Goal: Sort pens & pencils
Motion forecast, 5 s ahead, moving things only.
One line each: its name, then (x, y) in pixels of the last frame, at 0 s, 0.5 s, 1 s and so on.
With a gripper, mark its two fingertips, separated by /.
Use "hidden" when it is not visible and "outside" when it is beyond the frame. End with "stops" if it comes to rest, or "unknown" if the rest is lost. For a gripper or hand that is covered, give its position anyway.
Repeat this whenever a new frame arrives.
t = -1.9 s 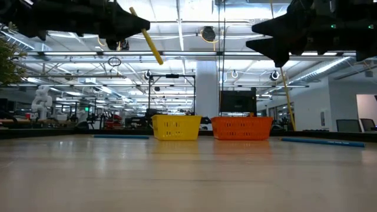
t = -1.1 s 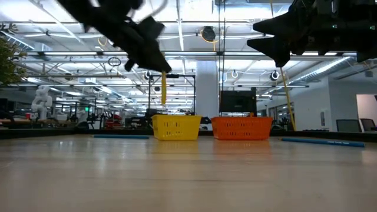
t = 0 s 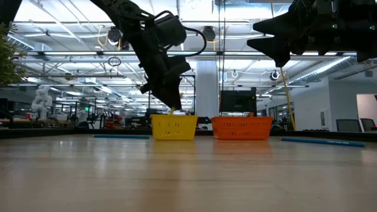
robot's left gripper: (175, 108)/(179, 107) (167, 80)/(173, 76) (149, 26)/(150, 16) (130, 22)/(127, 12) (130, 22)/(127, 12) (130, 22)/(127, 12) (130, 23)/(127, 12) (130, 25)/(127, 15) stops
robot's right gripper: (253, 28)/(248, 42) (253, 30)/(248, 43) (253, 32)/(248, 44) (255, 9)/(250, 22) (251, 24)/(245, 39) outside/(363, 103) outside outside outside outside (361, 136)/(359, 136)

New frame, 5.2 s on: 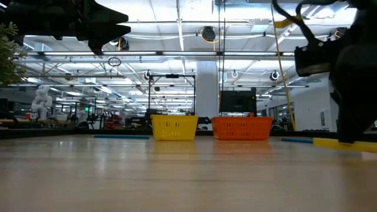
yellow pen: (355, 146) (352, 146) (349, 147) (349, 147) (349, 147) (349, 147) (349, 147) (348, 144) (330, 130) (253, 75) (230, 38)
robot's left gripper: (130, 28)/(127, 17) (130, 28)/(127, 17) (130, 28)/(127, 18) (130, 28)/(127, 18) (130, 30)/(127, 20) (130, 30)/(127, 20) (130, 30)/(127, 20) (130, 31)/(127, 21) (130, 31)/(127, 21) (135, 30)/(132, 20) (170, 39)/(169, 32)
robot's right gripper: (341, 136)/(340, 134) (334, 138)/(334, 138) (311, 111)/(311, 111) (316, 105)/(315, 106) (343, 125)/(330, 124) (337, 132)/(326, 130) (343, 148)/(333, 144) (349, 156)/(349, 156) (312, 120)/(312, 120) (228, 53)/(228, 53) (224, 20)/(224, 20)

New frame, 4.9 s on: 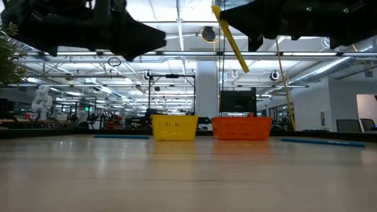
yellow pen: (230, 38) (229, 37) (225, 33) (217, 30) (215, 31) (198, 25) (162, 21) (151, 29) (156, 44) (168, 82) (173, 110)
robot's left gripper: (165, 41)/(164, 34) (178, 38)/(177, 29) (218, 47)/(221, 39) (222, 46)/(225, 38) (223, 46)/(223, 45) (202, 45)/(203, 44) (160, 33)/(160, 32) (154, 33)/(154, 32) (155, 41)/(155, 39) (170, 95)/(172, 94) (171, 118)/(172, 117)
robot's right gripper: (223, 18)/(223, 18) (224, 18)/(224, 18) (220, 11)/(220, 11) (213, 8)/(213, 8) (213, 10)/(213, 10) (215, 15)/(213, 25) (241, 26)/(236, 39) (247, 26)/(242, 38) stops

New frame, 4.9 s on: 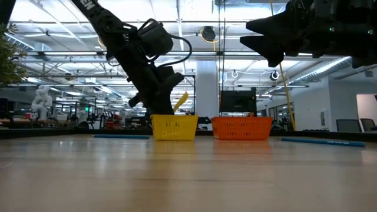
robot's left gripper: (171, 117)/(173, 117) (167, 117)/(175, 115) (160, 46)/(166, 38) (144, 15)/(143, 1) (145, 10)/outside outside outside outside outside outside outside
robot's right gripper: (247, 29)/(242, 40) (247, 29)/(242, 40) (247, 29)/(242, 41) (247, 28)/(242, 40) (247, 29)/(242, 40) (247, 30)/(242, 41) (247, 33)/(242, 44) (247, 34)/(242, 45) (247, 36)/(242, 47) (247, 37)/(242, 47) (247, 39)/(242, 49)

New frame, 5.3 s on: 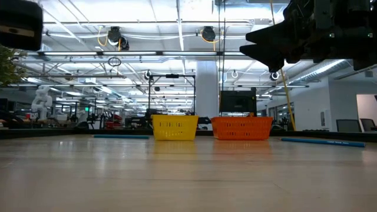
yellow pen: hidden hidden hidden hidden (114, 83) (174, 27) (163, 33) (157, 46) (169, 89) hidden hidden
robot's left gripper: outside outside outside outside (125, 77)/(123, 77) (177, 34)/(177, 34) (156, 36)/(156, 35) (161, 46)/(161, 45) (173, 88)/(174, 88) (170, 105)/(173, 105) (172, 96)/(177, 95)

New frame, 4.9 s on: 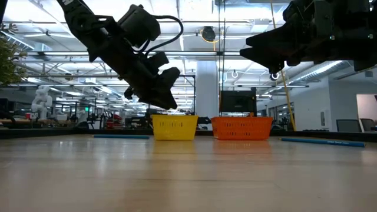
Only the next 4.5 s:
robot's left gripper: (170, 105)/(176, 104) (168, 33)/(170, 26) (143, 30)/(142, 23) (143, 32)/(142, 25) (143, 33)/(142, 26) stops
robot's right gripper: (247, 44)/(242, 53) (247, 45)/(242, 54) (247, 43)/(242, 52) (246, 41)/(242, 56) (336, 101)/(330, 106) outside outside outside outside outside

